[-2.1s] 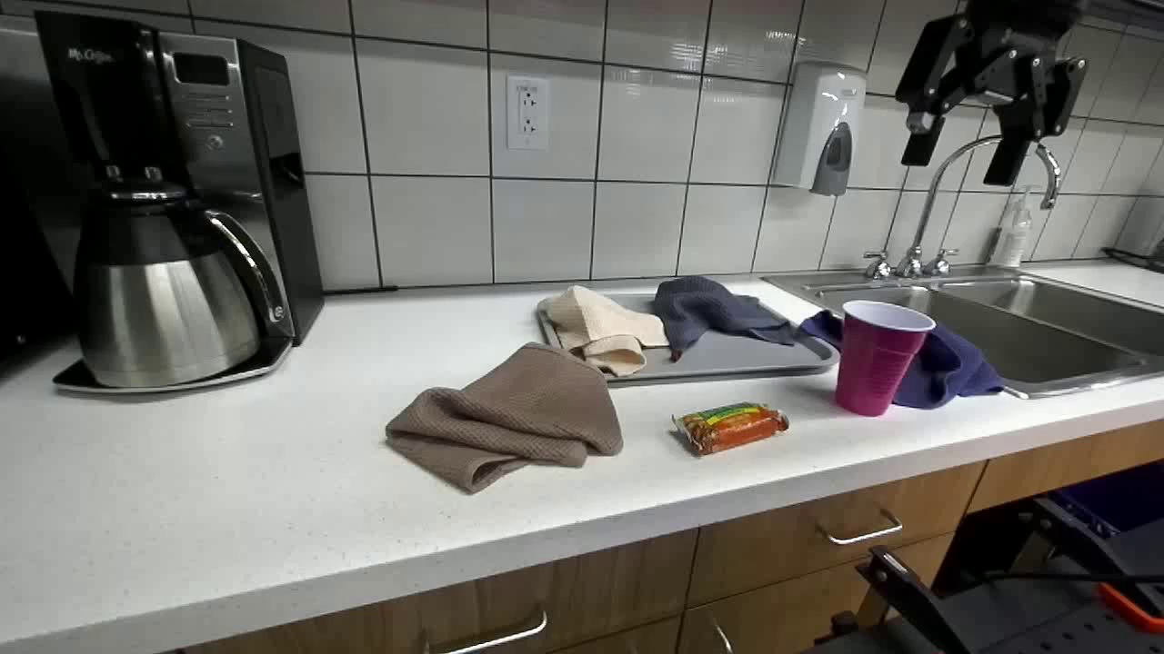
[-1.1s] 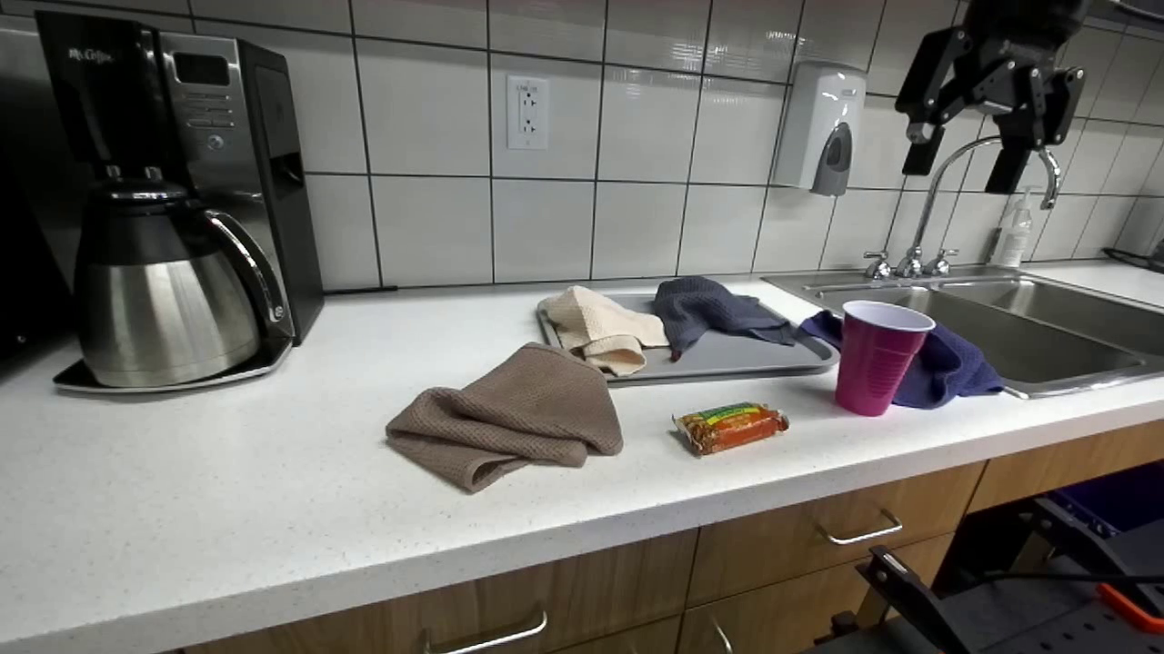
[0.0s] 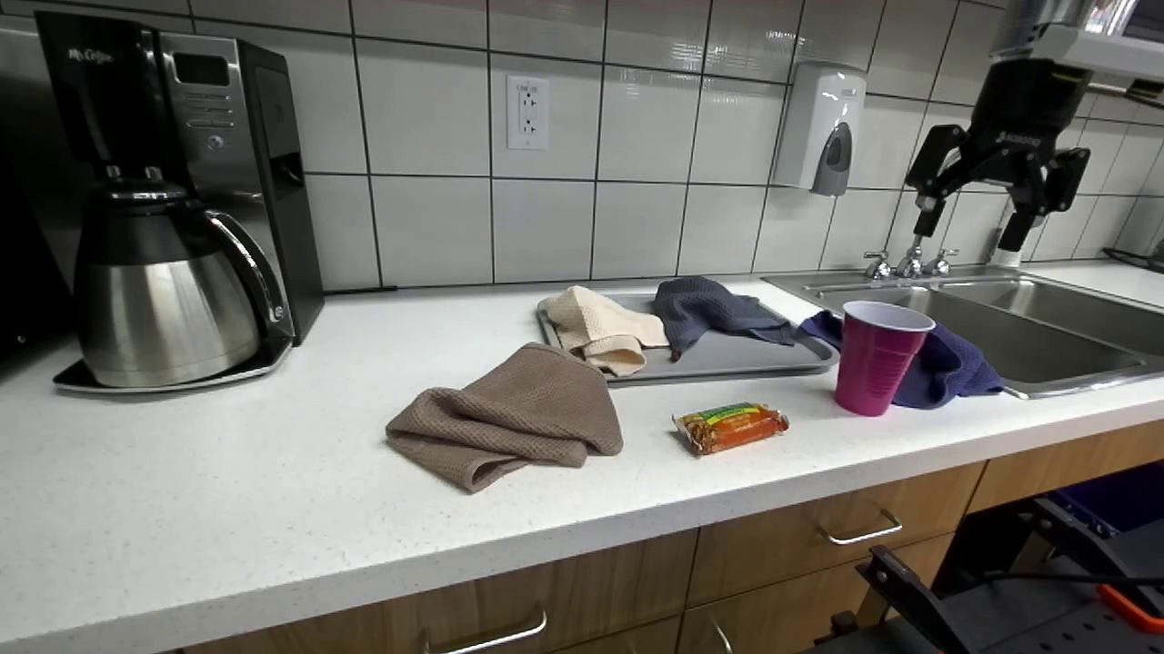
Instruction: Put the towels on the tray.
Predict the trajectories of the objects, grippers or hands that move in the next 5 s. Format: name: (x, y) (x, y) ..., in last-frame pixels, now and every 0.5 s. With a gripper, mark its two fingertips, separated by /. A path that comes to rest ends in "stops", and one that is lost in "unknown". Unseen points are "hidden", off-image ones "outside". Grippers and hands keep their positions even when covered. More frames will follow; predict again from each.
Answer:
gripper: (1004, 249)/(928, 237) (1011, 261)/(934, 251) (1003, 283)/(925, 273) (1020, 304)/(939, 294) (1040, 321)/(958, 311) (1024, 329)/(944, 318) (979, 323)/(906, 312) (956, 333)/(887, 324) (945, 356)/(878, 348) (945, 364)/(878, 356) (922, 362)/(884, 357)

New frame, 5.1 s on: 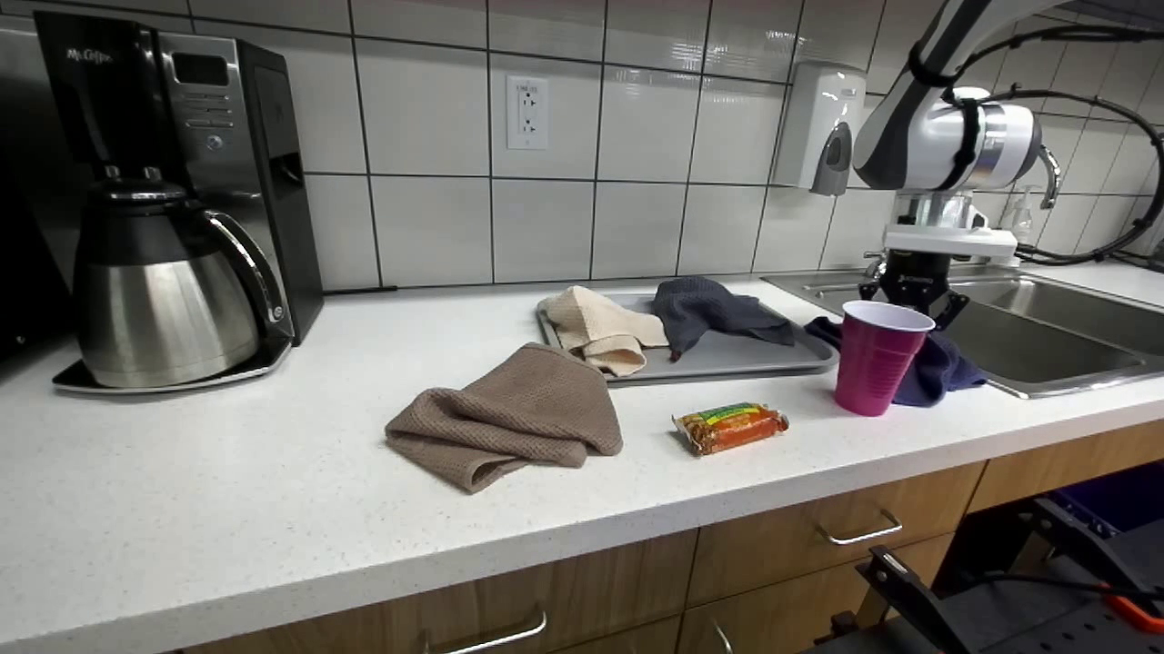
navy blue towel: (898, 358) (886, 339) (878, 318) (869, 297) (842, 279) (810, 261) (793, 270) (778, 282) (768, 300) (764, 313) (762, 314)
gripper: (913, 357)/(886, 354) (894, 328)/(886, 327) (894, 306)/(885, 305) (887, 280)/(879, 279) (860, 265)/(852, 264) (826, 246)/(819, 245) (808, 243)/(800, 242) (793, 268)/(786, 267) (778, 287)/(771, 285) (767, 303)/(760, 302) (768, 311)/(752, 308)

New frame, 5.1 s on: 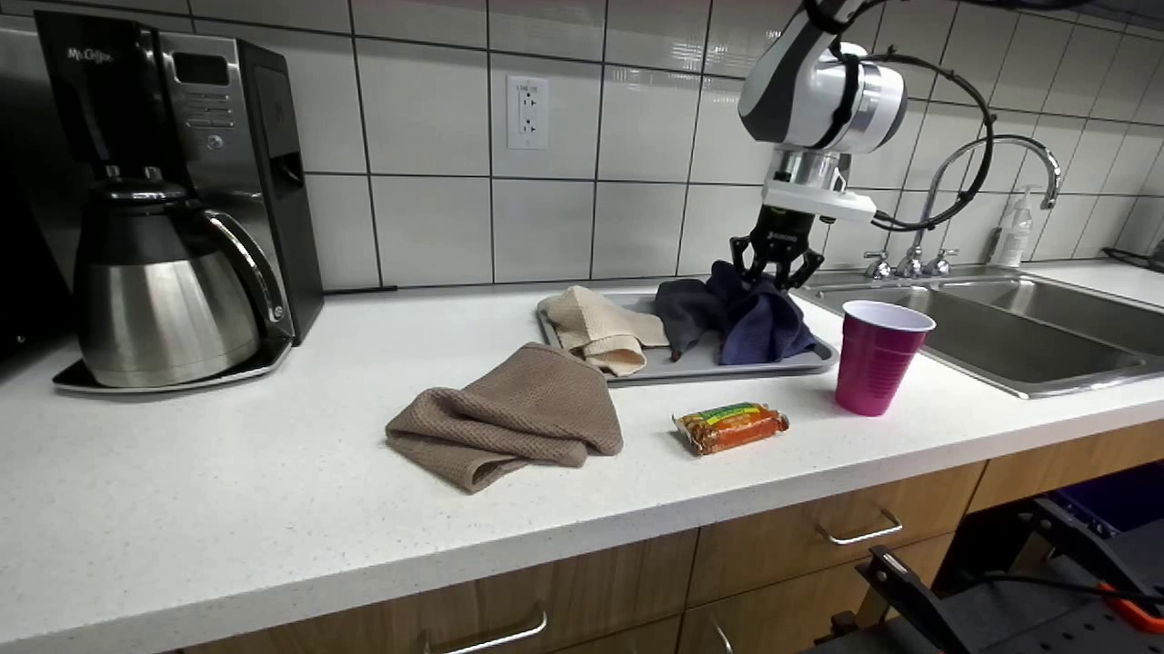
gripper: (769, 311)/(750, 307) (777, 294)/(727, 285) (776, 277)/(721, 269) (761, 270)/(706, 266) (728, 271)/(676, 270) (689, 272)/(641, 275) (651, 278)/(604, 283) (621, 287)/(575, 295) (592, 306)/(548, 317) (565, 332)/(524, 349) (542, 354)/(506, 379)

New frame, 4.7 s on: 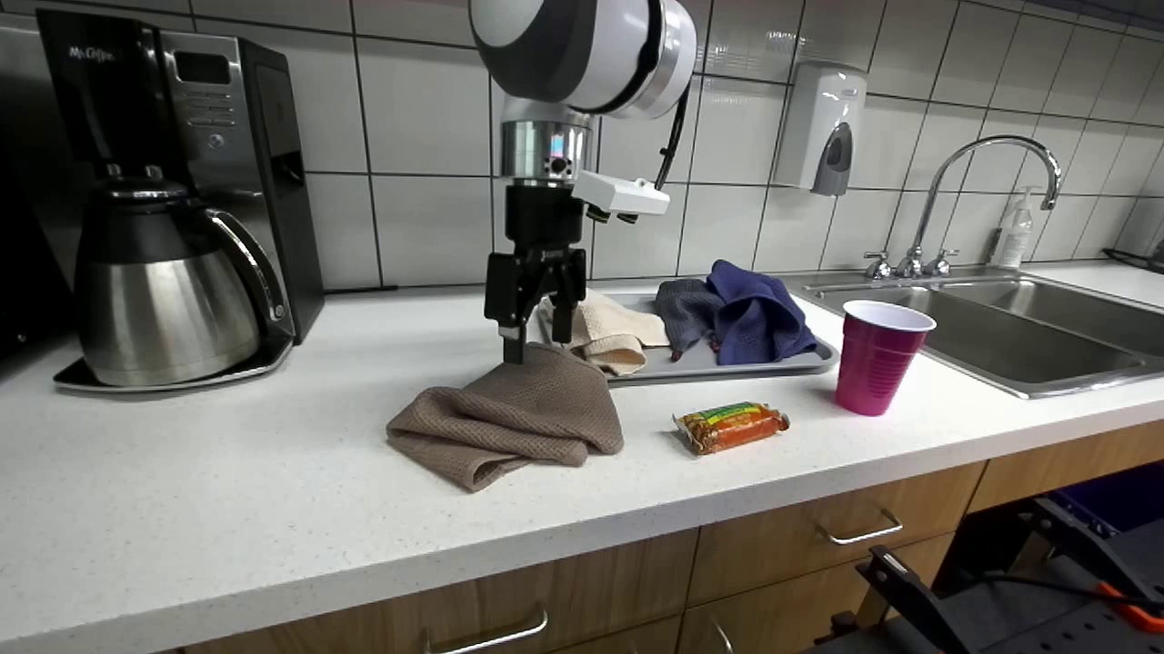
brown towel: (509, 418) (509, 418) (509, 418) (509, 418) (509, 417) (507, 416) (503, 412) (499, 408) (496, 397) (497, 372) (499, 342)
gripper: (558, 341)/(519, 361) (534, 356)/(499, 382) (518, 357)/(484, 383) (508, 376)/(476, 406) (504, 396)/(474, 429) (504, 401)/(477, 436) (493, 406)/(477, 427) (485, 411)/(481, 415) (484, 398)/(481, 402) (490, 354)/(487, 358) (489, 322)/(486, 326)

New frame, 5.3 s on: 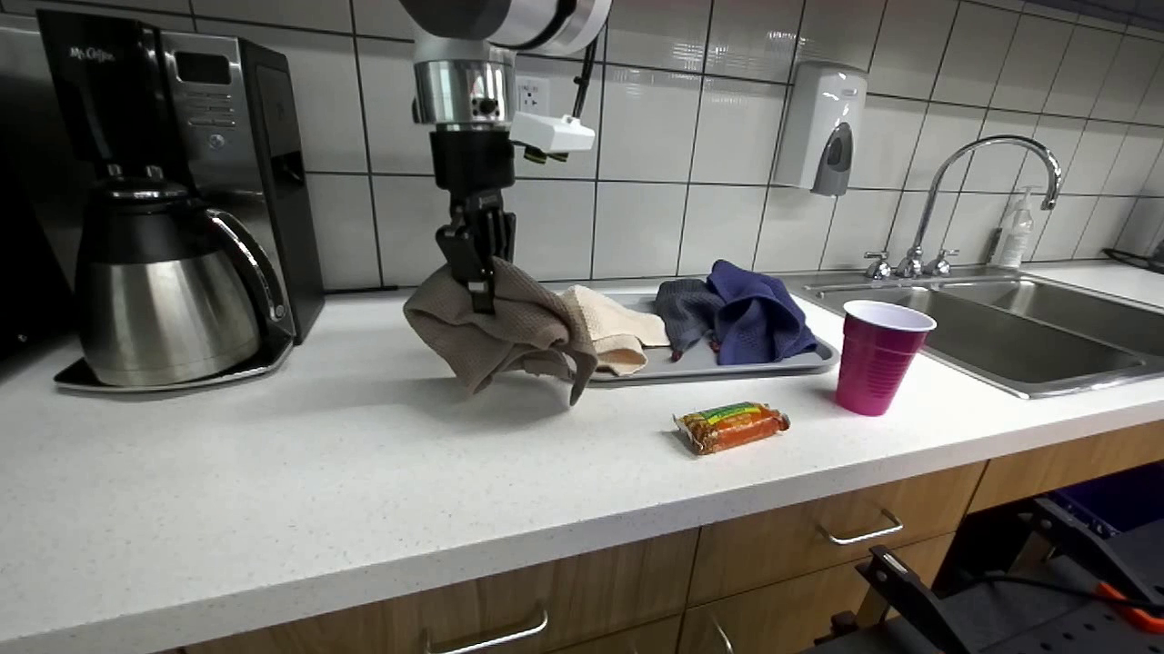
brown towel: (500, 327) (522, 305) (549, 299) (582, 297) (608, 293) (634, 289) (658, 294) (670, 308) (672, 316) stops
gripper: (490, 309)/(486, 312) (512, 285)/(507, 288) (541, 276)/(536, 279) (578, 269)/(573, 271) (609, 254)/(603, 256) (633, 255)/(628, 257) (663, 268)/(657, 270) (670, 291)/(664, 293) (666, 302)/(660, 304) (669, 304)/(663, 306) (667, 290)/(634, 296)

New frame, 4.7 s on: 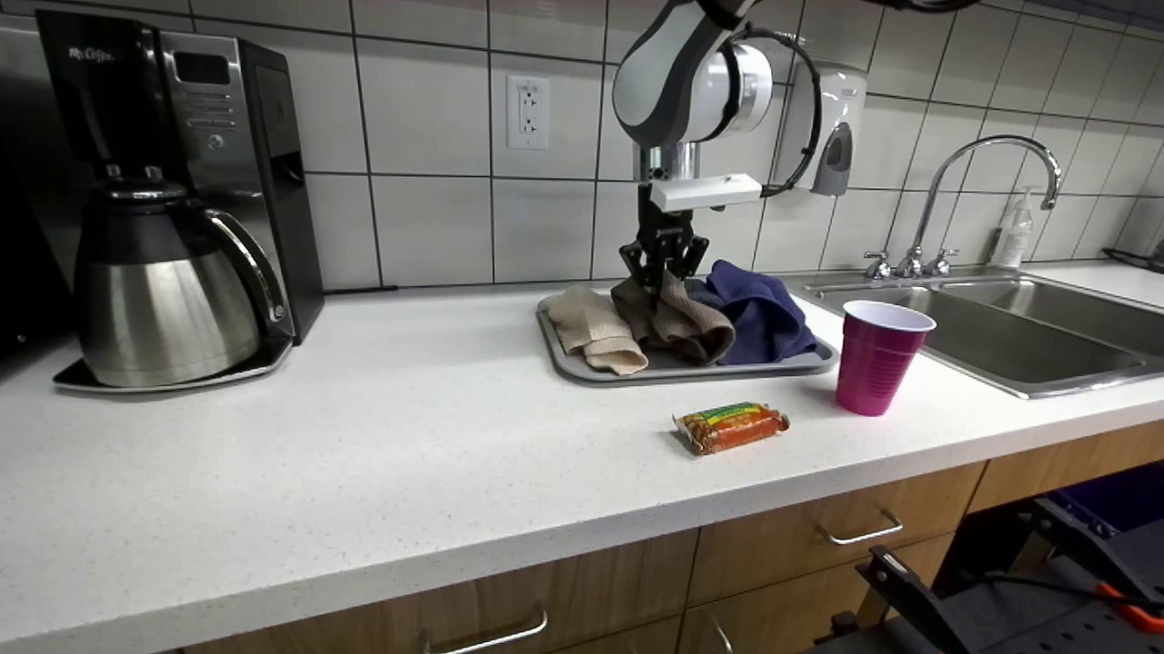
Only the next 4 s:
gripper: (671, 305)/(657, 309) (667, 273)/(624, 279) (678, 231)/(625, 237) (690, 227)/(637, 233) (707, 232)/(651, 238) (722, 236)/(665, 242) (740, 237)/(681, 245) (763, 219)/(703, 227) (778, 210)/(716, 214)

